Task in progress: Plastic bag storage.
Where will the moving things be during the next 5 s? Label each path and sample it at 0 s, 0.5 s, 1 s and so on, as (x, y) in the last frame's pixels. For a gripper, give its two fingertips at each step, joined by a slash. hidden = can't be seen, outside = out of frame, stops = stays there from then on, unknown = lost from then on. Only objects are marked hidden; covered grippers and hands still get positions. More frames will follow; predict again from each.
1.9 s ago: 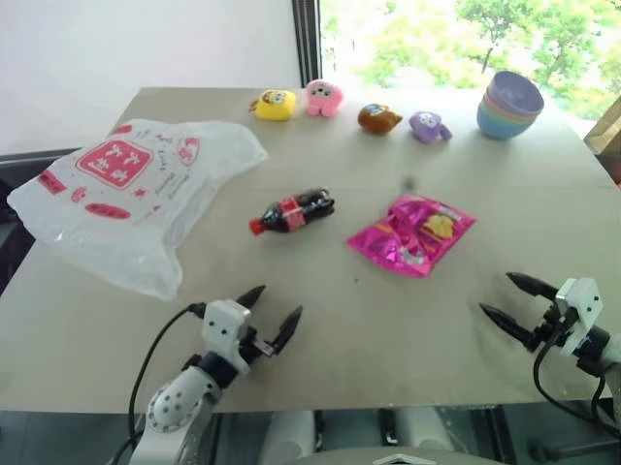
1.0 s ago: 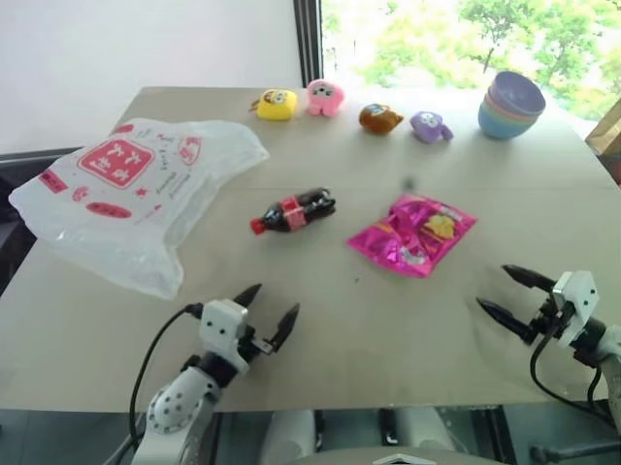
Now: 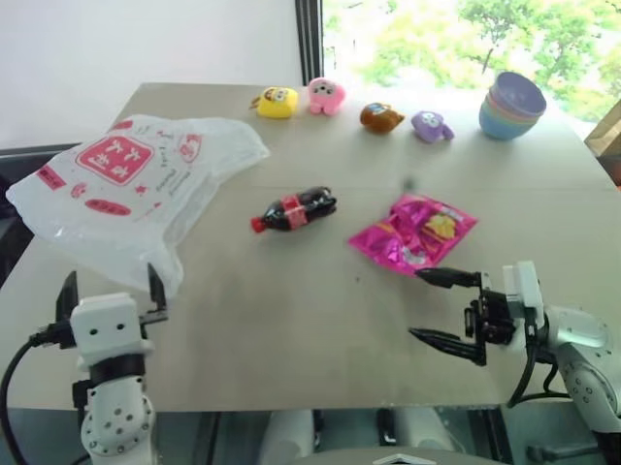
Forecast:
white plastic bag with red print: (134, 197) (131, 194) (131, 194) (133, 194) (131, 191) (131, 181) (145, 190) (158, 199) (164, 200) (163, 213) (147, 244)
pink snack packet: (412, 234) (412, 234) (412, 234) (412, 234) (412, 234) (415, 227) (412, 217) (408, 208) (322, 209) (268, 212) (245, 189)
left gripper: (75, 270)/(149, 263) (115, 254)/(180, 256) (126, 250)/(187, 256) (139, 251)/(181, 259) (137, 244)/(147, 243) (153, 215)/(158, 212) (155, 220)/(160, 217) (157, 226)/(161, 223) (155, 219)/(159, 217) (193, 226)/(196, 224) (247, 243)/(250, 240)
right gripper: (408, 330)/(414, 272) (401, 321)/(409, 266) (397, 318)/(408, 264) (395, 313)/(408, 260) (397, 282)/(418, 232) (404, 265)/(422, 224) (413, 245)/(423, 221) (423, 225)/(424, 219) (346, 214)/(348, 209) (288, 212)/(289, 208) (261, 191)/(262, 187)

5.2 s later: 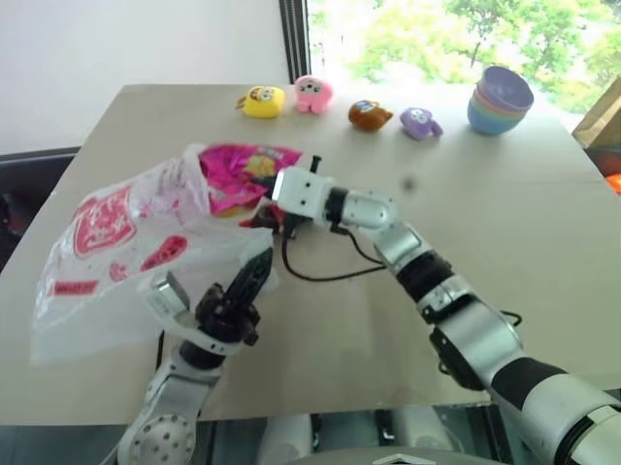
white plastic bag with red print: (141, 257) (157, 231) (196, 168) (256, 112) (332, 130) (321, 140) (292, 145) (277, 153) (274, 159) (267, 161) (236, 153)
small cola bottle: (284, 211) (287, 211) (289, 210) (288, 210) (283, 212) (284, 209) (282, 210) (281, 210) (280, 209) (278, 205) (278, 201)
pink snack packet: (236, 179) (262, 147) (330, 97) (437, 79) (488, 110) (426, 146) (351, 165) (299, 170) (300, 161) (306, 150) (349, 120)
left gripper: (269, 250)/(272, 247) (276, 228)/(279, 224) (284, 155)/(287, 151) (322, 68)/(325, 64) (355, 152)/(358, 149) (273, 123)/(277, 120) (255, 134)/(260, 133) (252, 152)/(256, 155) (268, 162)/(273, 162) (265, 161)/(269, 159) (172, 110)/(176, 108)
right gripper: (250, 182)/(251, 178) (287, 158)/(289, 153) (352, 121)/(356, 117) (435, 117)/(441, 114) (488, 150)/(493, 147) (437, 184)/(442, 180) (381, 200)/(386, 193) (340, 205)/(346, 196) (332, 196)/(336, 188) (330, 188)/(334, 181) (367, 160)/(372, 154)

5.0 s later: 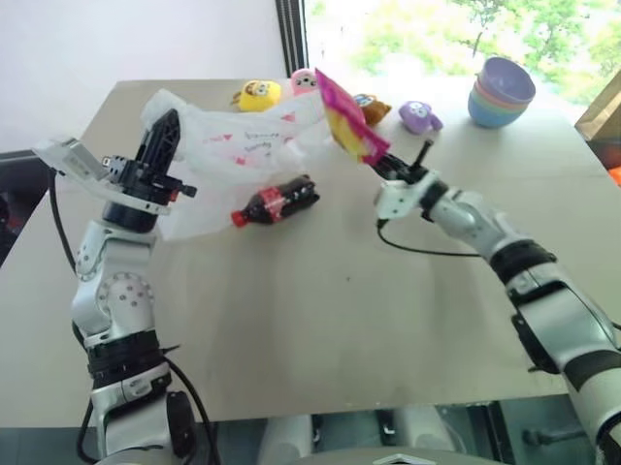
white plastic bag with red print: (236, 153) (229, 152) (222, 150) (216, 149) (227, 154) (228, 156) (233, 157) (237, 157) (238, 158) (241, 159) (246, 159)
small cola bottle: (278, 201) (279, 201) (282, 200) (284, 200) (282, 205) (287, 215) (293, 228) (296, 234) (293, 227) (293, 225) (306, 212)
pink snack packet: (349, 120) (378, 240) (374, 244) (372, 251) (367, 250) (382, 247) (385, 248) (388, 249) (387, 253) (387, 251) (395, 248)
left gripper: (172, 110)/(176, 108) (148, 119)/(152, 117) (128, 102)/(132, 100) (114, 100)/(118, 98) (142, 108)/(146, 106) (141, 109)/(145, 108) (153, 109)/(157, 108) (160, 109)/(164, 107) (162, 111)/(166, 109) (167, 112)/(170, 110) (187, 120)/(191, 118)
right gripper: (367, 160)/(372, 154) (421, 278)/(423, 232) (343, 211)/(354, 156) (280, 227)/(282, 182) (273, 224)/(273, 184) (292, 219)/(287, 176) (298, 222)/(293, 179) (303, 228)/(299, 186) (299, 241)/(300, 196) (297, 236)/(294, 200) (313, 224)/(311, 195)

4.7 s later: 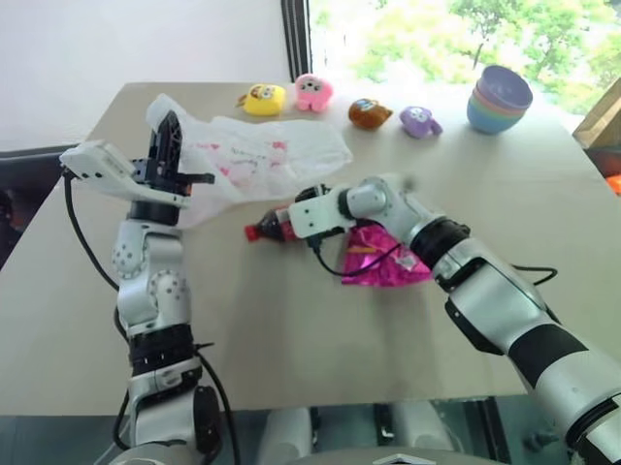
white plastic bag with red print: (241, 159) (250, 160) (246, 170) (277, 145) (304, 139) (324, 156) (334, 162) (336, 163) (337, 164) (337, 165) (334, 161)
small cola bottle: (291, 223) (316, 205) (306, 188) (338, 164) (366, 159) (375, 169) (380, 170) stops
pink snack packet: (384, 250) (402, 247) (407, 237) (408, 234) (416, 236) (428, 242) (437, 242) (434, 239) (416, 237) (399, 236) (356, 182)
left gripper: (170, 111)/(174, 109) (198, 125)/(202, 123) (281, 174)/(285, 171) (298, 193)/(302, 190) (290, 172)/(294, 170) (260, 141)/(264, 139) (252, 142)/(256, 140) (254, 143)/(258, 142) (256, 146)/(260, 144) (258, 149)/(262, 147) (276, 161)/(279, 159)
right gripper: (294, 232)/(291, 203) (325, 219)/(324, 190) (312, 201)/(313, 172) (333, 172)/(334, 155) (355, 154)/(357, 139) (385, 189)/(400, 156) (408, 238)/(434, 200) (416, 255)/(438, 223) (414, 256)/(428, 232) (412, 258)/(419, 242) (365, 206)/(372, 193)

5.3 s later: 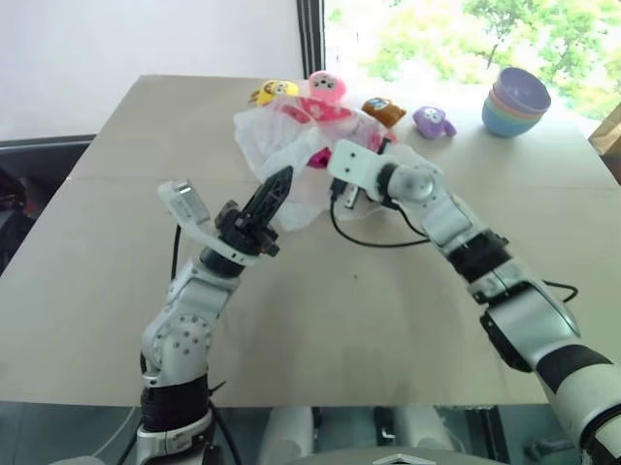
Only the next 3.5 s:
white plastic bag with red print: (328, 158) (338, 167) (336, 164) (336, 161) (340, 136) (364, 64) (372, 119) (367, 192)
small cola bottle: (374, 174) (364, 178) (363, 176) (365, 176) (360, 158) (347, 99) hidden (400, 181)
pink snack packet: (325, 153) (326, 178) (324, 177) (323, 177) (325, 156) (321, 96) (343, 148) (351, 184)
left gripper: (288, 168)/(292, 166) (278, 168)/(282, 166) (278, 163)/(281, 161) (273, 155)/(277, 154) (261, 136)/(265, 134) outside (241, 82)/(250, 83) (263, 295)/(296, 312)
right gripper: (323, 171)/(330, 159) (343, 264)/(354, 219) (366, 231)/(376, 196) (392, 200)/(397, 184) (417, 138)/(420, 133) outside (505, 70)/(512, 61) (474, 313)/(493, 285)

